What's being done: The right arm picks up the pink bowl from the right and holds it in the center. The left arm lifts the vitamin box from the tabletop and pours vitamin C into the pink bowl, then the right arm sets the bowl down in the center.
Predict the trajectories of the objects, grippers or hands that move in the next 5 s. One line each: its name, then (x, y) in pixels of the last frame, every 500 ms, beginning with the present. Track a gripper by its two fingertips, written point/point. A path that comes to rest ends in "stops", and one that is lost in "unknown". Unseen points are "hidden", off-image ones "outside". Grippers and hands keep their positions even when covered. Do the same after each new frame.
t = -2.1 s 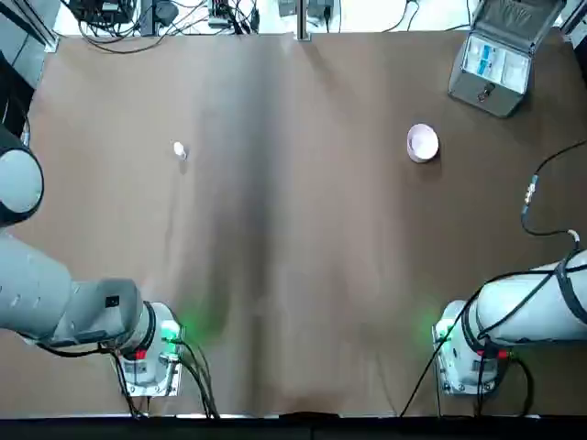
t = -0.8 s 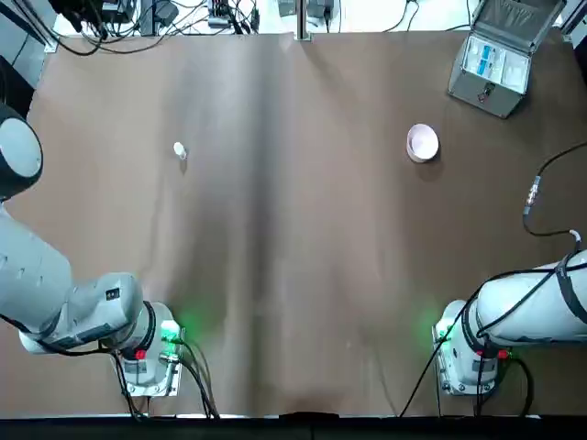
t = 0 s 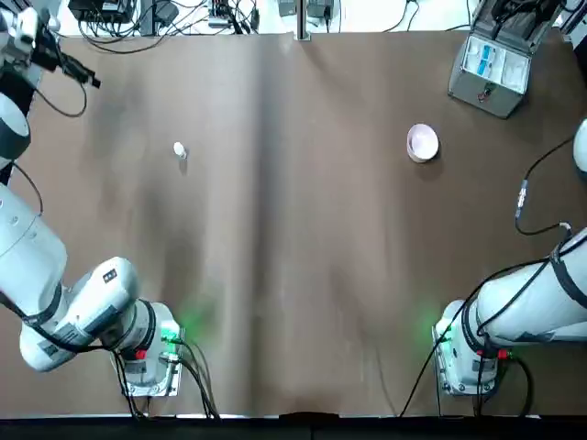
pink bowl: (423, 143) (423, 143) (423, 143) (423, 143) (423, 143) (423, 145) (424, 146) (417, 140) (409, 134) (369, 118) (328, 112)
small white vitamin bottle: (181, 150) (181, 150) (181, 150) (181, 150) (181, 150) (181, 150) (181, 150) (179, 150) (178, 150) (174, 147) (175, 133)
left gripper: (99, 86)/(94, 75) (112, 114)/(111, 97) (131, 126)/(134, 102) (148, 140)/(154, 114) (163, 155)/(173, 127) (170, 162)/(179, 134) (175, 166)/(185, 140) (178, 164)/(186, 144) (180, 160)/(185, 148) (176, 155)/(181, 144) (177, 141)/(182, 130)
right gripper: (493, 38)/(525, 38) (471, 73)/(499, 75) (449, 101)/(474, 106) (441, 124)/(460, 128) (434, 146)/(447, 149) (434, 152)/(438, 156) (435, 153)/(438, 156) (430, 145)/(432, 147) (424, 136)/(427, 137) (383, 123)/(386, 125) (340, 120)/(343, 121)

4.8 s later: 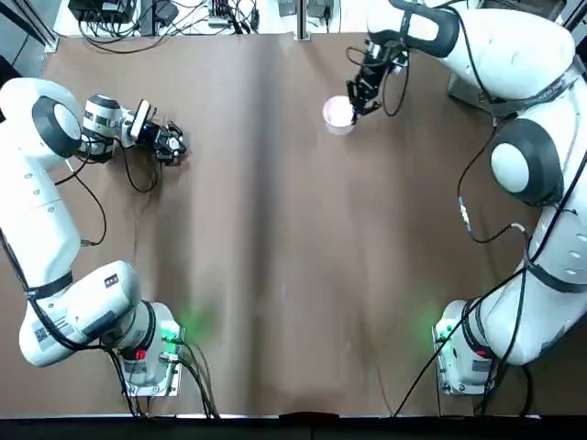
pink bowl: (339, 115) (312, 109) (297, 102) (291, 108) (290, 108) (289, 108) stops
small white vitamin bottle: (174, 145) (175, 115) (185, 89) (203, 66) (223, 52) (244, 49) (255, 51) (265, 53) (265, 53) (272, 56) (275, 57)
left gripper: (177, 153)/(182, 142) (177, 122)/(182, 112) (186, 96)/(191, 86) (204, 74)/(211, 64) (222, 61)/(230, 51) (243, 58)/(252, 49) (253, 60)/(263, 52) (262, 62)/(272, 55) (262, 62)/(272, 55) (269, 65)/(278, 58) (272, 65)/(281, 59)
right gripper: (352, 122)/(355, 123) (321, 117)/(324, 118) (305, 110)/(307, 111) (298, 116)/(301, 117) (297, 116)/(300, 117) stops

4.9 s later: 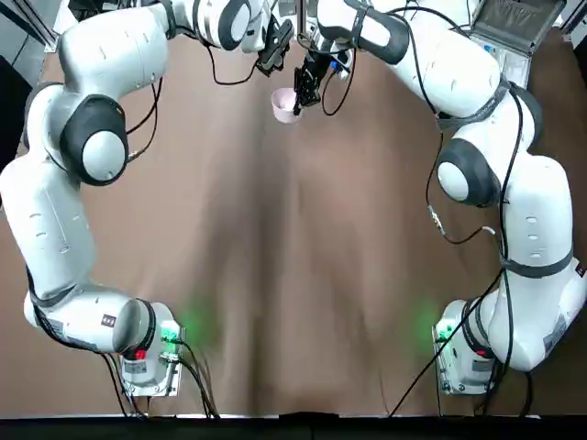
small white vitamin bottle: (274, 57) (275, 57) hidden hidden hidden hidden hidden hidden hidden hidden (250, 44)
left gripper: (271, 65)/(281, 59) (273, 65)/(282, 58) (282, 61)/(289, 55) (283, 60)/(290, 54) (287, 58)/(292, 51) (291, 57)/(294, 49) (293, 58)/(293, 49) (292, 57)/(291, 48) (285, 56)/(285, 47) (267, 54)/(272, 46) (249, 51)/(259, 44)

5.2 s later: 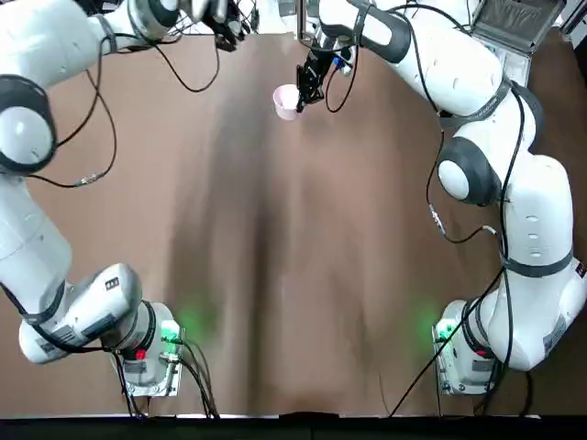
pink bowl: (288, 102) (294, 100) (294, 104) (296, 115) (297, 120) stops
small white vitamin bottle: (235, 29) (190, 26) (161, 45) (153, 75) (167, 109) (168, 121) (170, 127) (175, 130) stops
left gripper: (234, 38)/(242, 30) (192, 35)/(198, 25) (165, 53)/(169, 43) (157, 82)/(160, 70) (171, 116)/(173, 104) (172, 127)/(175, 116) (174, 134)/(177, 122) (178, 137)/(181, 124) (178, 137)/(179, 113) (165, 124)/(166, 93) (147, 99)/(150, 66)
right gripper: (298, 111)/(301, 112) (304, 109)/(307, 110) (307, 115)/(310, 116) (307, 124)/(310, 125) (308, 129)/(311, 130) (308, 130)/(312, 133) (312, 114)/(323, 122) (331, 81)/(350, 95) (387, 38)/(413, 48) outside outside

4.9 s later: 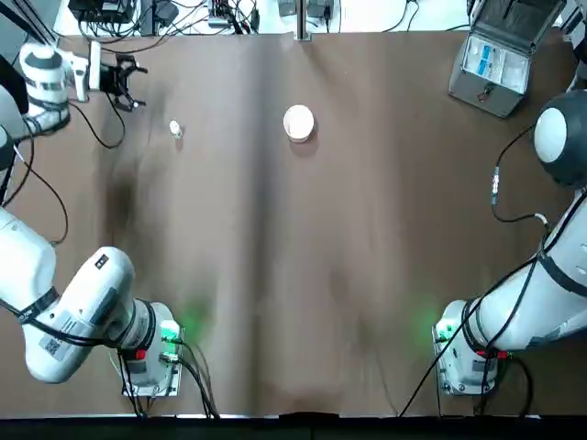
left gripper: (146, 104)/(148, 71) (159, 73)/(164, 37) (193, 50)/(199, 17) (208, 41)/(214, 12) (208, 24)/(211, 0) (201, 9)/(203, 0) outside outside outside outside outside

